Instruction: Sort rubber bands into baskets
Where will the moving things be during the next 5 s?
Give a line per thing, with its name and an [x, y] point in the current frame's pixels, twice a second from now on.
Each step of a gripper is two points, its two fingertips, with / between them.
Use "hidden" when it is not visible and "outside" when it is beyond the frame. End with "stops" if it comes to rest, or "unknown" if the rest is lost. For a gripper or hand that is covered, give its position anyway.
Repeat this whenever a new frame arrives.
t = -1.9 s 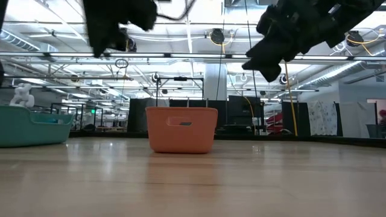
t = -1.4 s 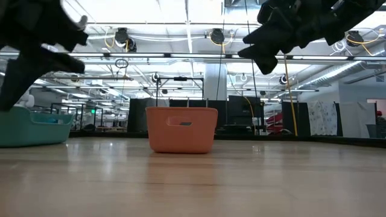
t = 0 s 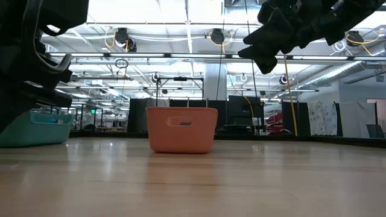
green rubber band: hidden hidden hidden hidden hidden hidden hidden [108, 83] [181, 96] [194, 105] hidden
robot's left gripper: outside outside [55, 80]/[54, 79] [14, 128]/outside outside outside [21, 103]/[20, 103] [133, 73]/[133, 73] [190, 83]/[190, 83] [196, 108]/[196, 108] [195, 111]/[196, 112]
robot's right gripper: [242, 42]/[237, 54] [242, 42]/[237, 54] [244, 46]/[239, 57] [245, 48]/[240, 60] [245, 48]/[240, 60] [245, 48]/[240, 60] [245, 48]/[240, 60] [245, 49]/[239, 59] [234, 64]/[234, 67] [237, 69]/[237, 72] [237, 70]/[237, 72]

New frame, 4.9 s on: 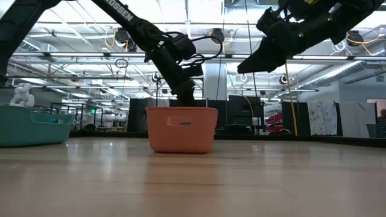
robot's left gripper: [196, 111]/[197, 111] [193, 111]/[195, 112] [173, 88]/[175, 89] [140, 44]/[140, 40] [134, 39]/[132, 35] [128, 56]/[125, 50] [124, 63]/[122, 57] stops
robot's right gripper: [237, 69]/[237, 72] [237, 69]/[237, 72] [240, 69]/[240, 72] [266, 52]/[265, 58] [271, 40]/[270, 47] [283, 59]/[282, 64] [300, 57]/[299, 57] [294, 68]/[294, 68] stops

